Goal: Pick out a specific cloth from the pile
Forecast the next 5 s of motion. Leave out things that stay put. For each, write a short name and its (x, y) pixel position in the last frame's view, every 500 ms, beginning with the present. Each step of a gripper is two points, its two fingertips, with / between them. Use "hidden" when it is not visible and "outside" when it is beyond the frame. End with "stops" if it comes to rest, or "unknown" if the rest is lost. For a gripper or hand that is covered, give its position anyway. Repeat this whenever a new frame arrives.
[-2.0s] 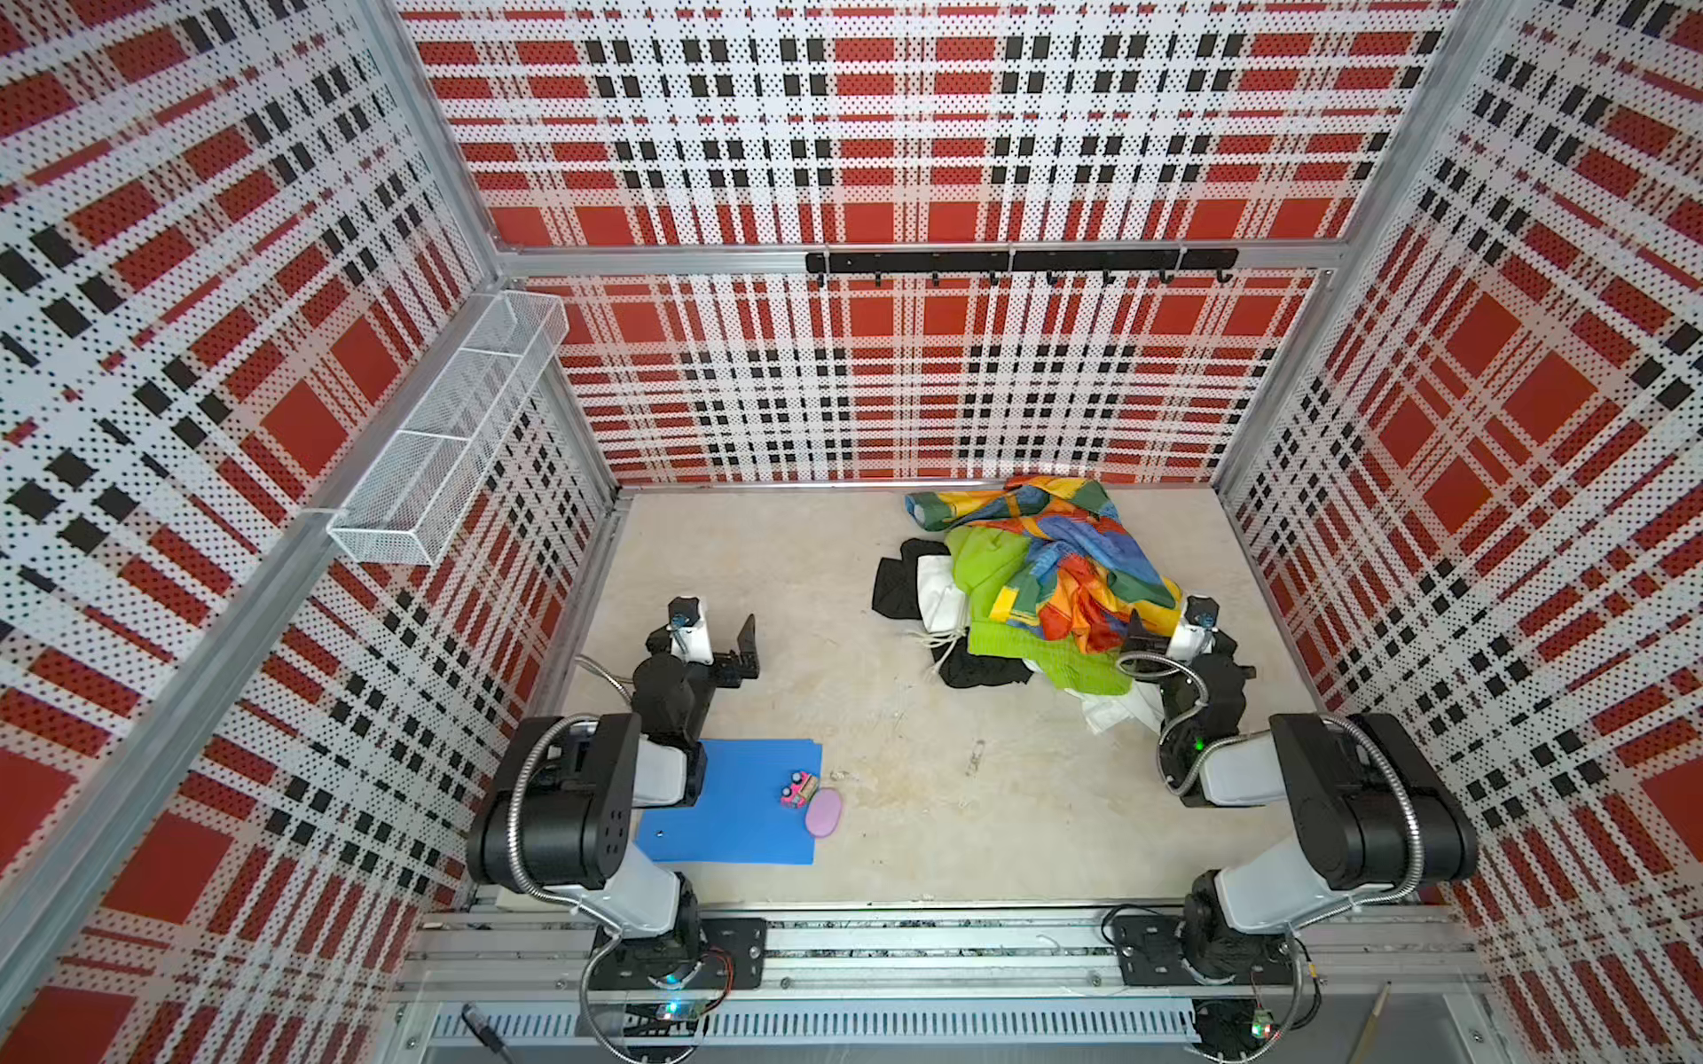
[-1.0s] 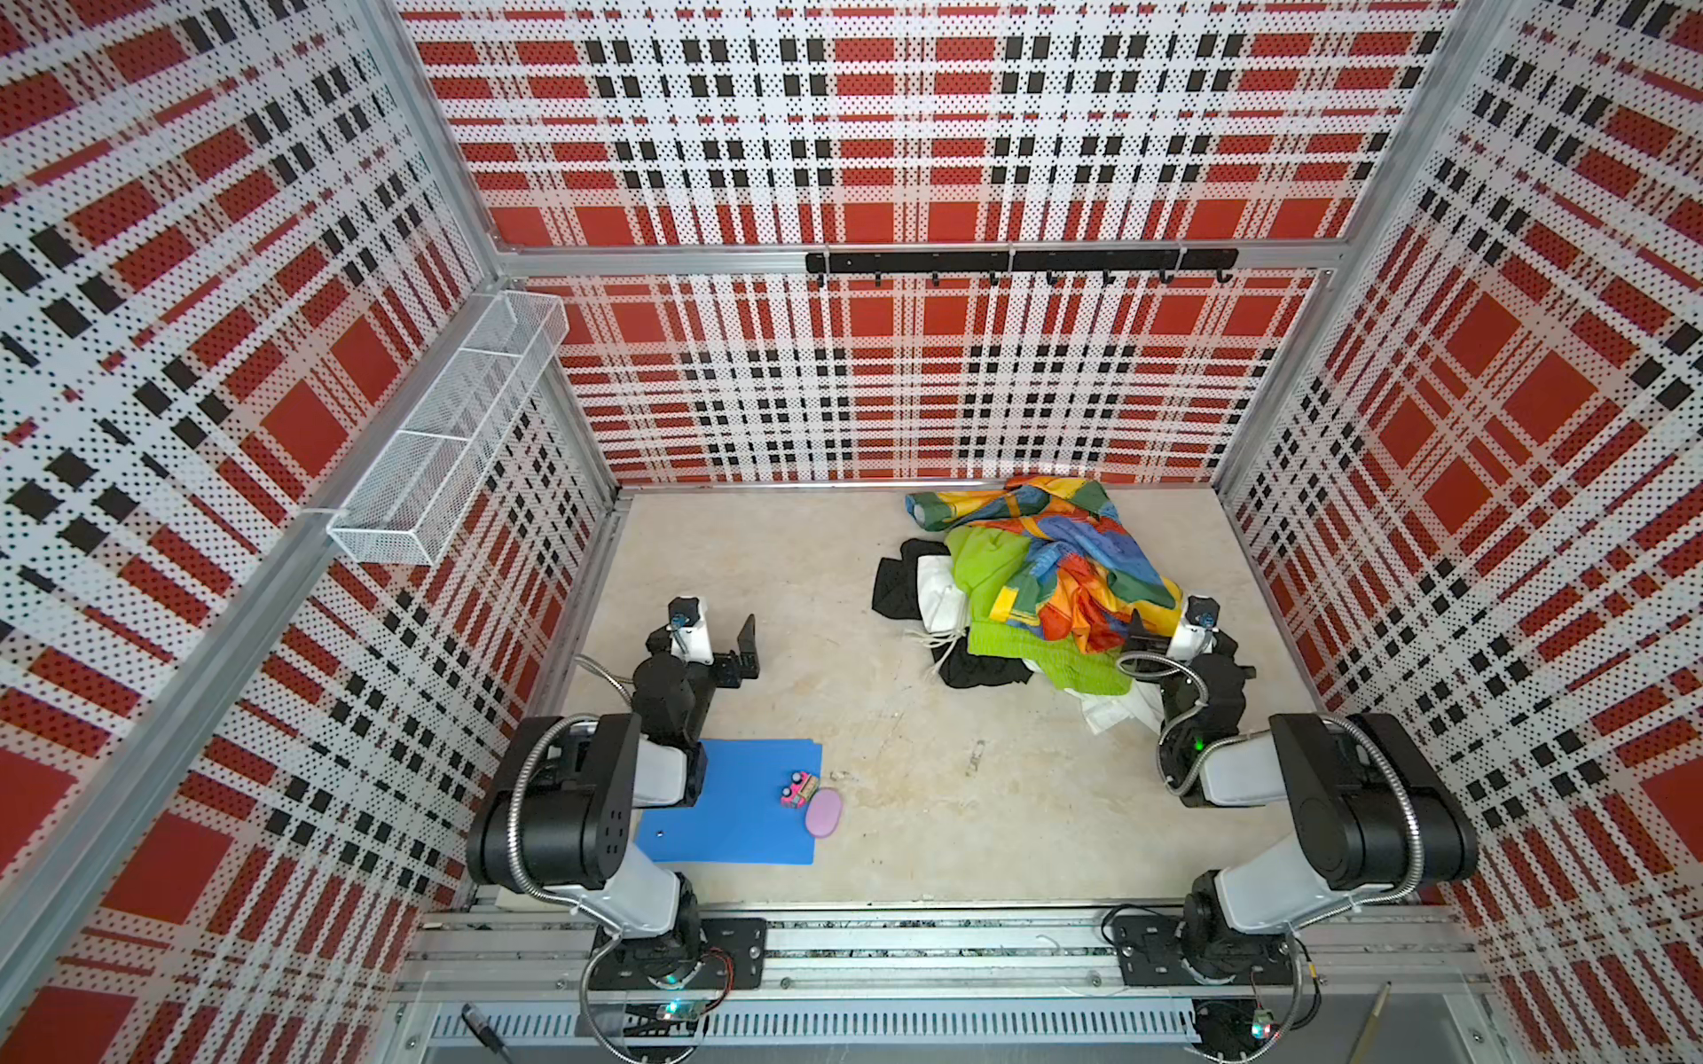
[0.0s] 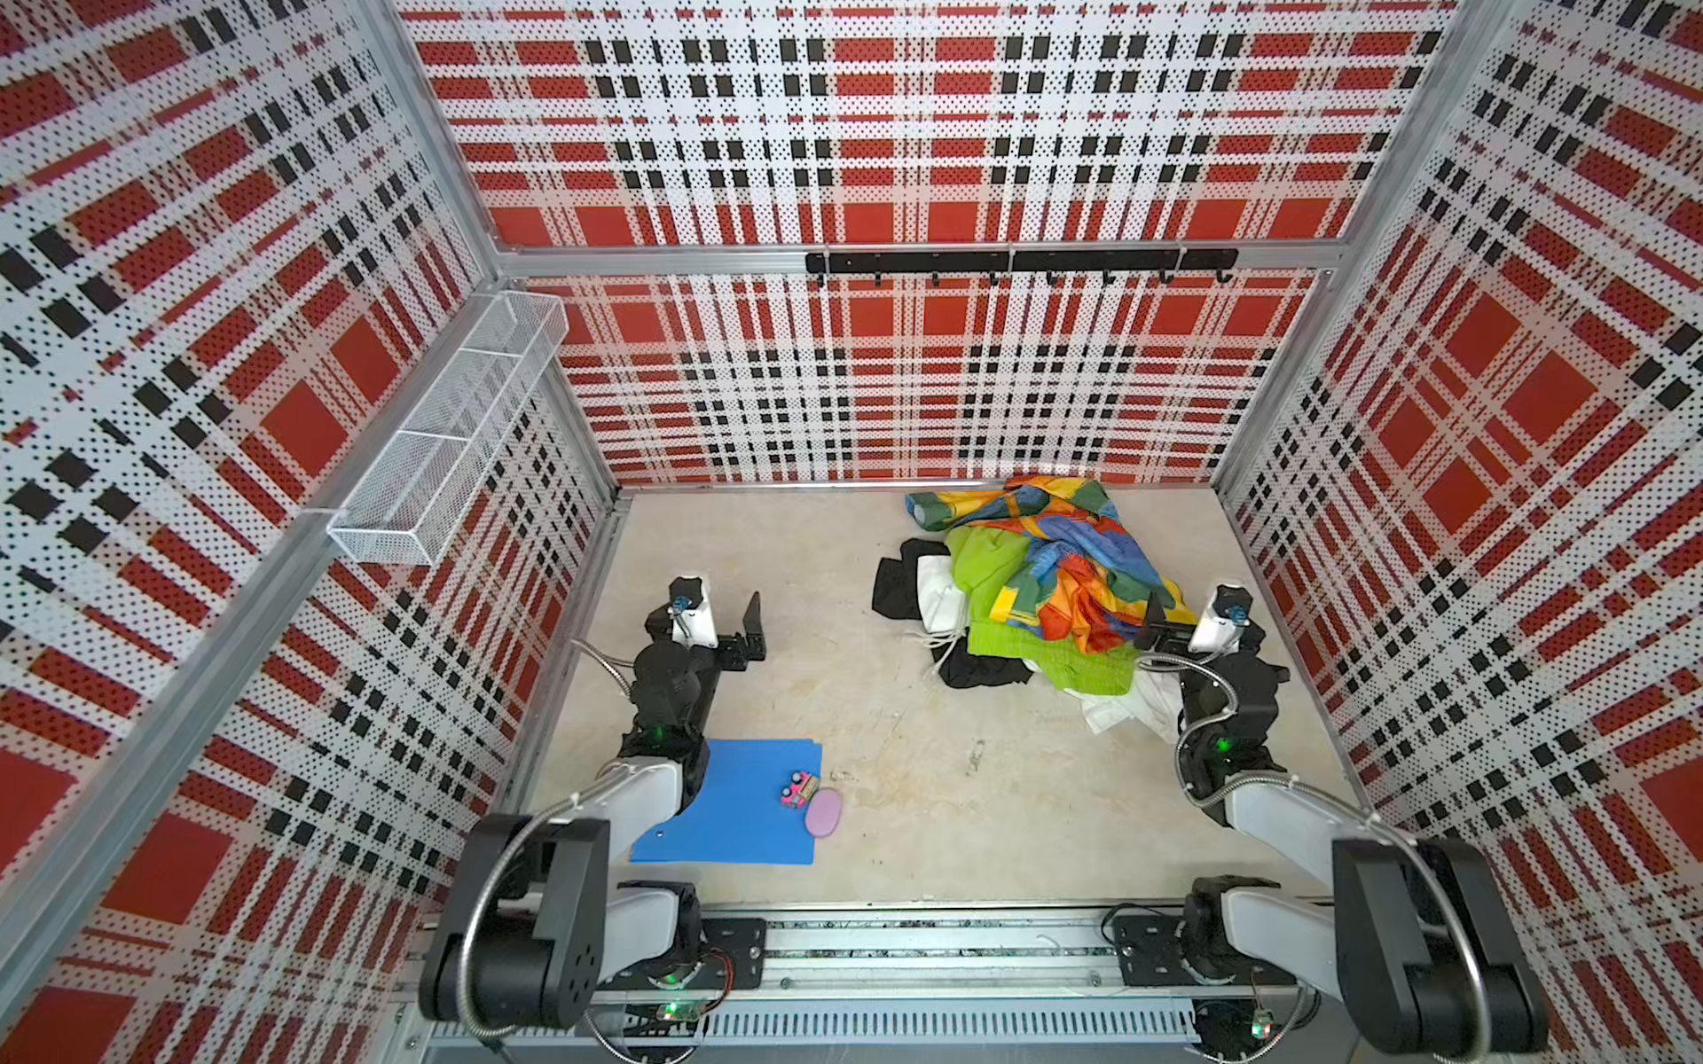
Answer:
white cloth: (1054, 654) (1054, 654) (1054, 654) (1054, 654) (1054, 654) (1054, 654) (1055, 654) (1062, 651) (1075, 650) (1098, 641) (1111, 636)
lime green cloth: (1030, 614) (1030, 614) (1030, 614) (1030, 614) (1030, 614) (1030, 614) (1032, 614) (1046, 614) (1063, 612) (1092, 610) (1108, 605)
multicoloured cloth: (1067, 559) (1067, 559) (1067, 559) (1067, 559) (1067, 559) (1067, 559) (1069, 557) (1078, 550) (1093, 545) (1103, 537) (1113, 539)
left gripper: (673, 593)/(758, 591) (723, 538)/(800, 541) (785, 505)/(849, 516) (766, 545)/(830, 556) (777, 598)/(841, 604) (773, 608)/(834, 610) (766, 605)/(830, 605) (767, 610)/(830, 610) stops
right gripper: (1155, 591)/(1237, 601) (1157, 534)/(1234, 546) (1115, 503)/(1184, 516) (1006, 527)/(1059, 527) (939, 556)/(974, 551) (911, 581)/(943, 568) (917, 593)/(939, 581) (939, 582)/(950, 577) (953, 579)/(963, 573) (1008, 559)/(1018, 556) (1069, 570)/(1080, 568)

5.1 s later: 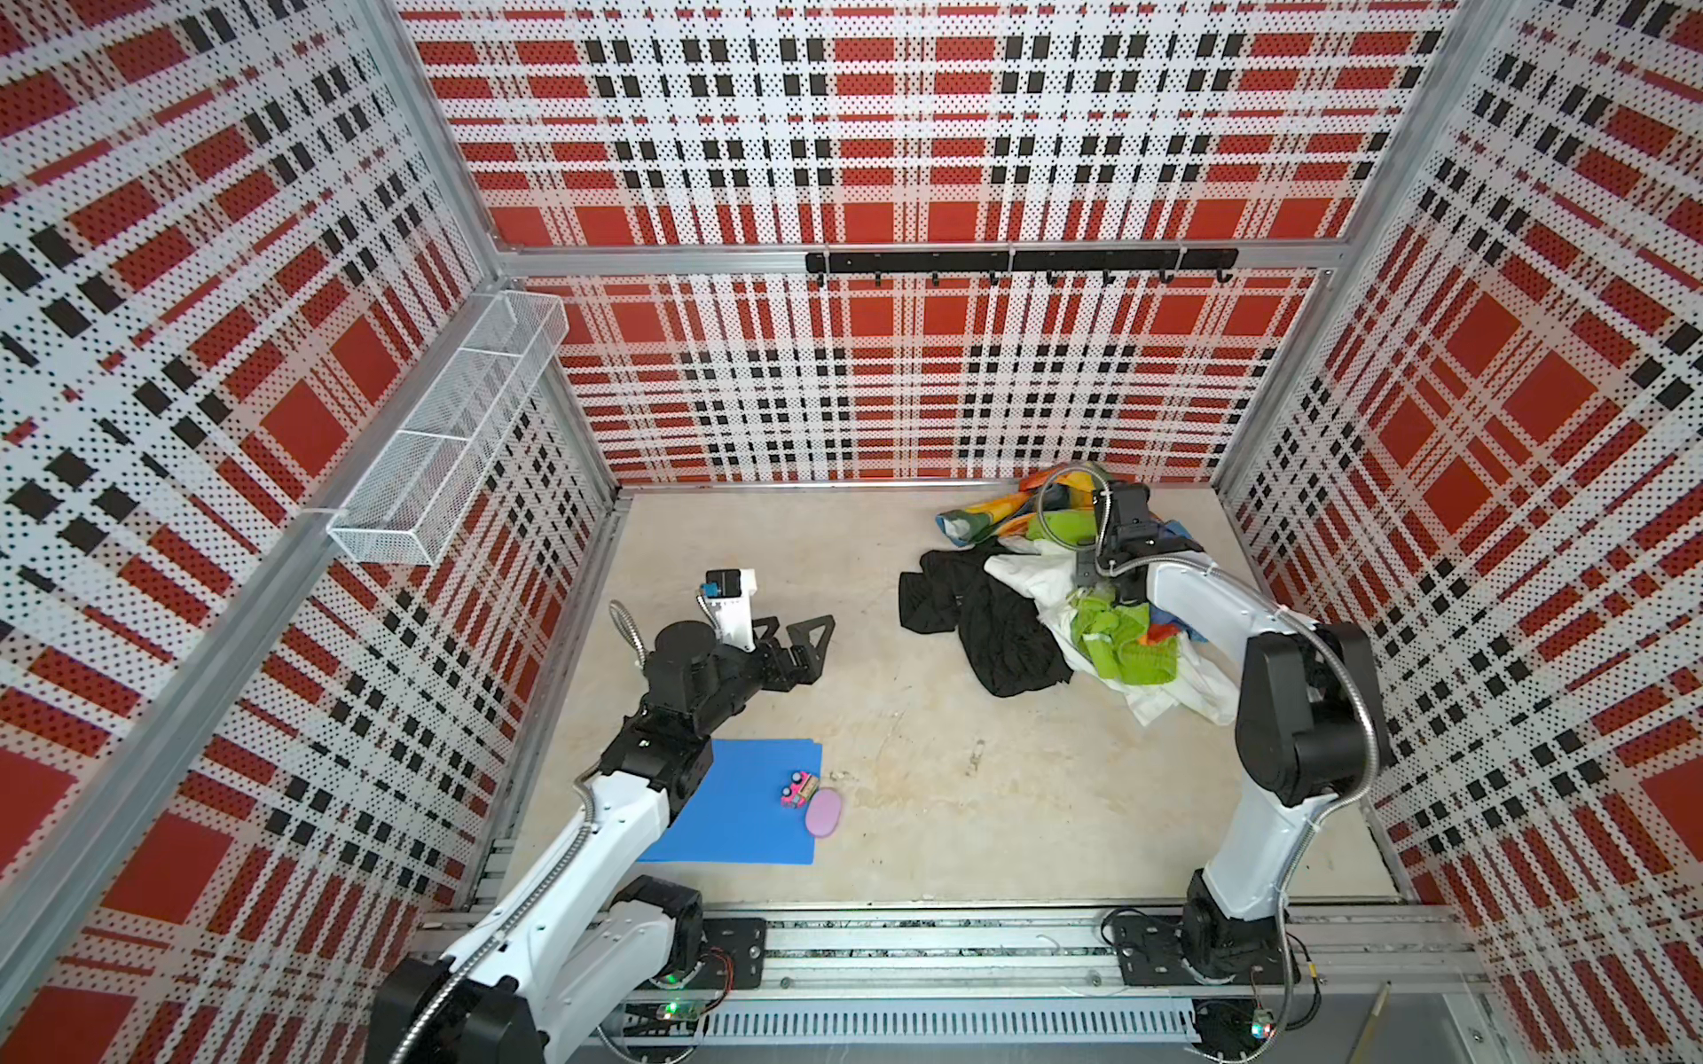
black cloth: (987, 620) (987, 620) (987, 620) (987, 620) (987, 620) (987, 620) (989, 620) (993, 615) (986, 606) (964, 612) (940, 612)
left gripper: (774, 620)/(835, 617) (785, 630)/(843, 625) (806, 632)/(863, 630) (841, 626)/(891, 630) (916, 604)/(947, 622) (947, 604)/(972, 628) (955, 613)/(973, 633) (961, 610)/(969, 618) (957, 577)/(965, 584) (953, 549)/(961, 554) (945, 512)/(953, 518)
right gripper: (1080, 575)/(1091, 572) (1067, 591)/(1094, 591) (1079, 573)/(1116, 573) (1090, 563)/(1138, 563) (1095, 580)/(1154, 578) (1097, 588)/(1159, 585) (1102, 594)/(1165, 591) stops

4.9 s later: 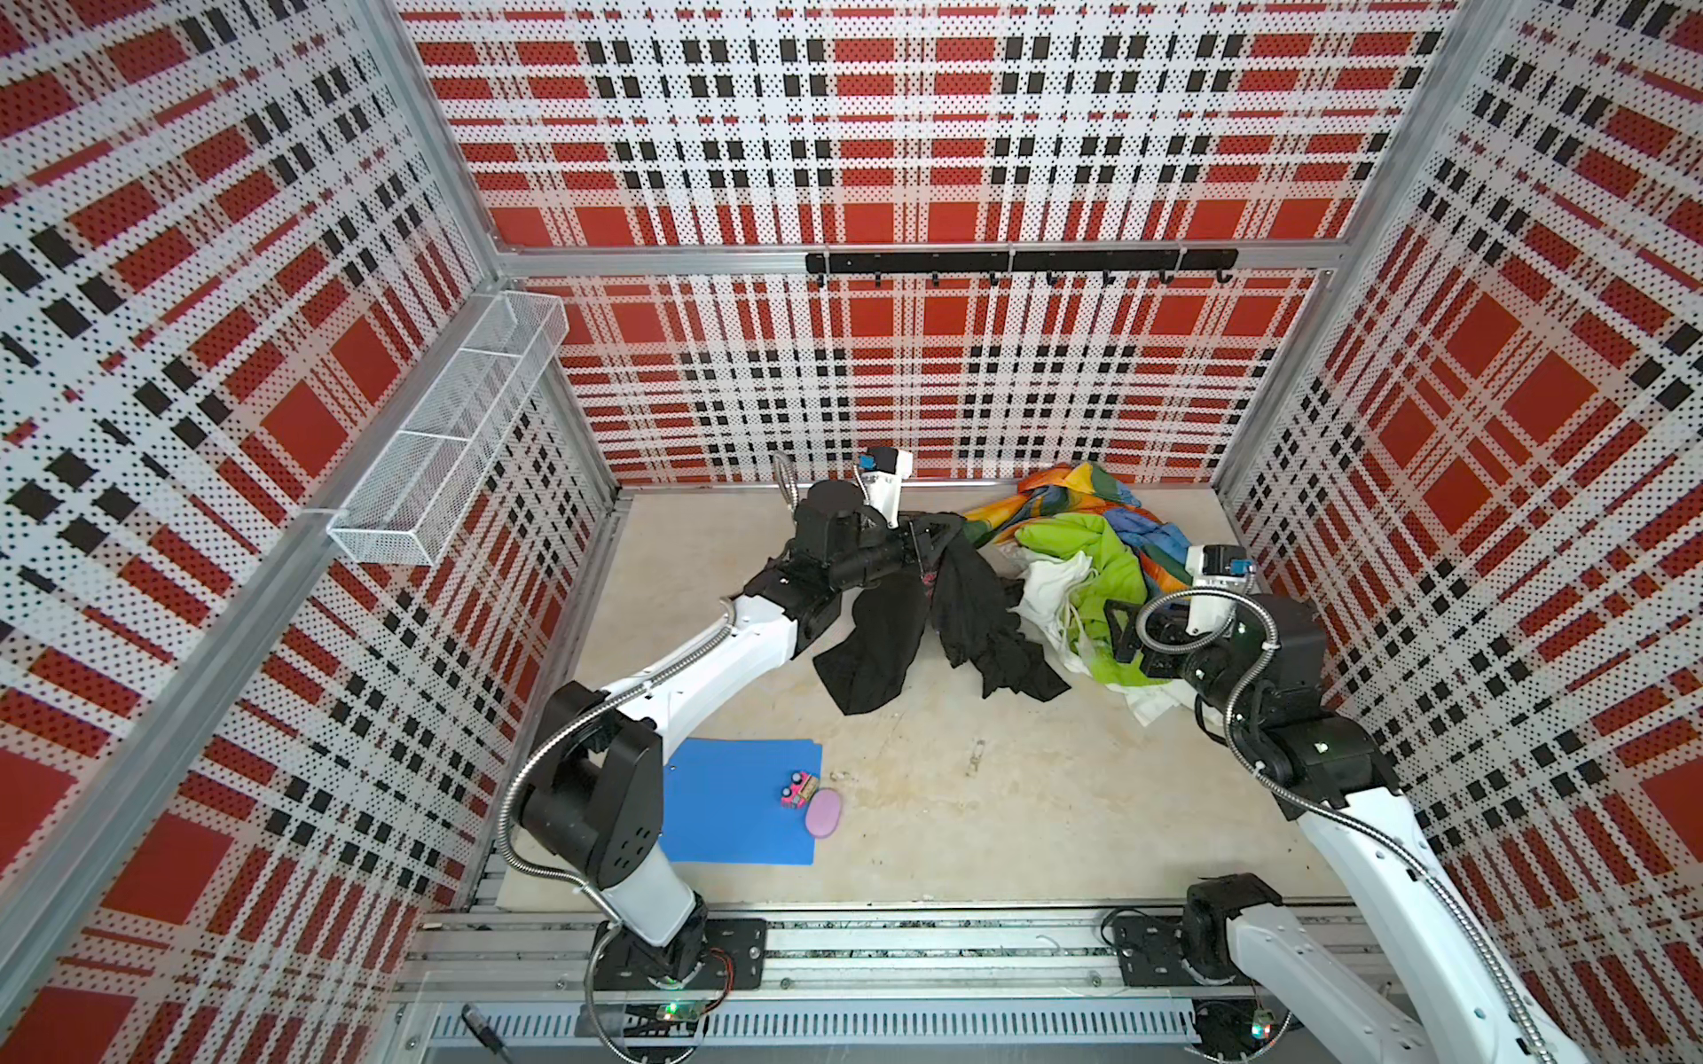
black cloth: (939, 617) (942, 591) (891, 545) (827, 512) (748, 494) (665, 500) (692, 527) (739, 564) (759, 592) (773, 610) (780, 612)
left gripper: (947, 524)/(955, 529) (934, 463)/(942, 471) (881, 383)/(889, 391) (801, 336)/(809, 344) (714, 310)/(722, 318) (630, 313)/(637, 321) (647, 330)/(655, 338) (691, 428)/(699, 436) (735, 486)/(743, 494) (750, 556)/(759, 564) (768, 590)/(784, 599)
right gripper: (1104, 604)/(1168, 601) (1094, 604)/(1160, 601) (1080, 606)/(1144, 601) (1054, 613)/(1114, 601) (1008, 627)/(1066, 608) (940, 649)/(997, 622) (916, 645)/(975, 619) stops

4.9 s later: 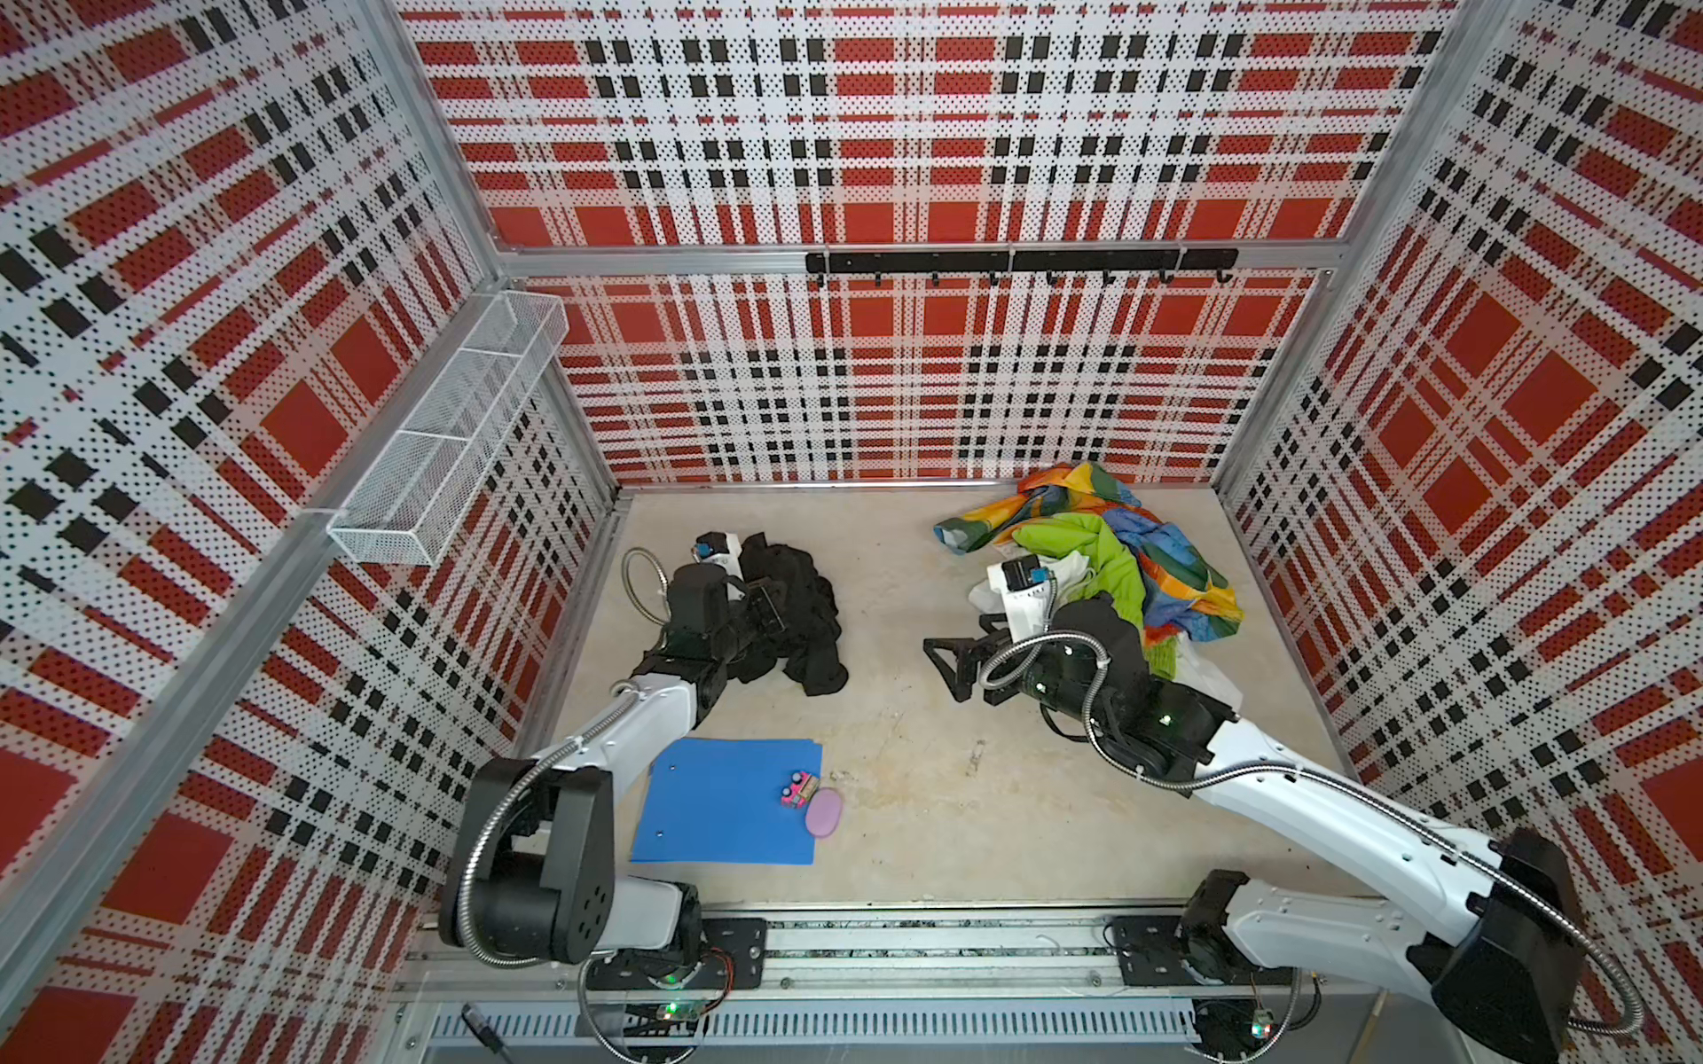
left gripper: (766, 585)/(782, 593) (773, 610)/(791, 621) (768, 602)/(792, 616) (749, 564)/(783, 580) (773, 570)/(798, 593) (796, 576)/(814, 606) (797, 558)/(816, 591) (793, 533)/(815, 567) (759, 549)/(793, 575) (681, 626)/(740, 630) (667, 632)/(738, 632)
right gripper: (923, 641)/(982, 617) (923, 644)/(982, 620) (925, 645)/(983, 621) (927, 643)/(986, 619) (929, 642)/(989, 618) (931, 641)/(992, 617) (945, 643)/(1008, 620) (961, 645)/(1026, 623) (992, 642)/(1060, 624) (1043, 630)/(1115, 623) (1091, 619)/(1165, 615)

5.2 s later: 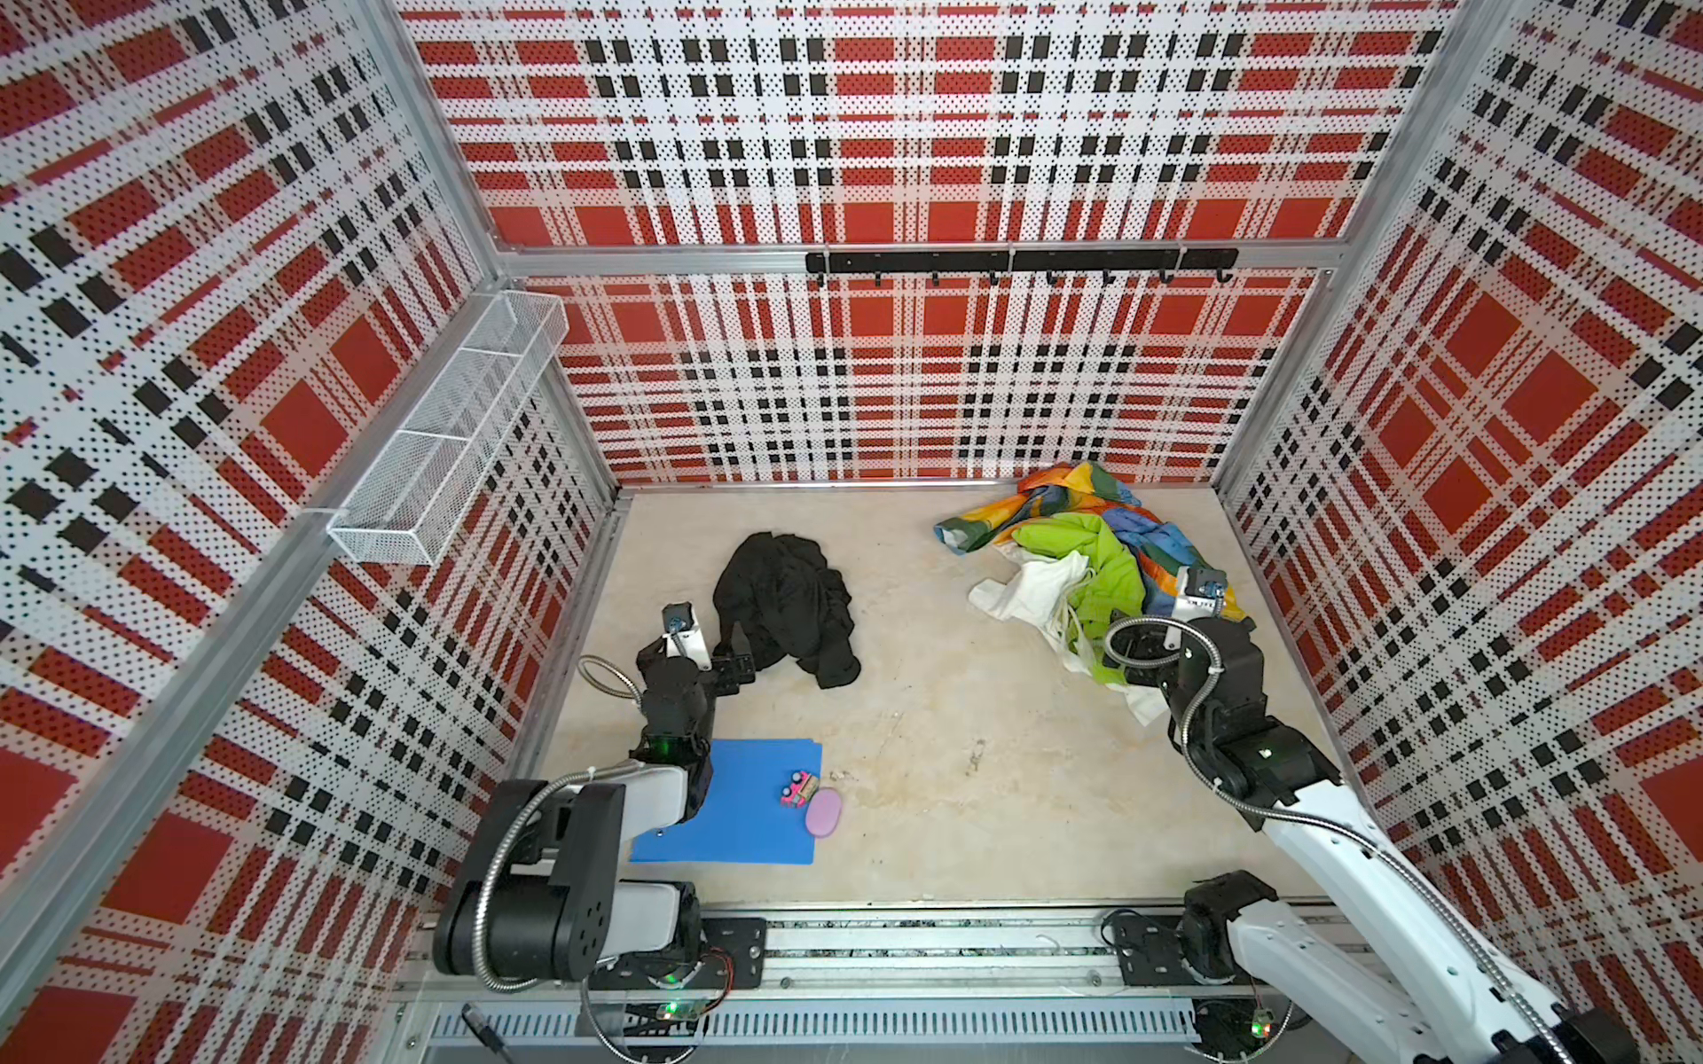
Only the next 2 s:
right gripper: (1110, 614)/(1184, 612) (1136, 620)/(1213, 620) stops

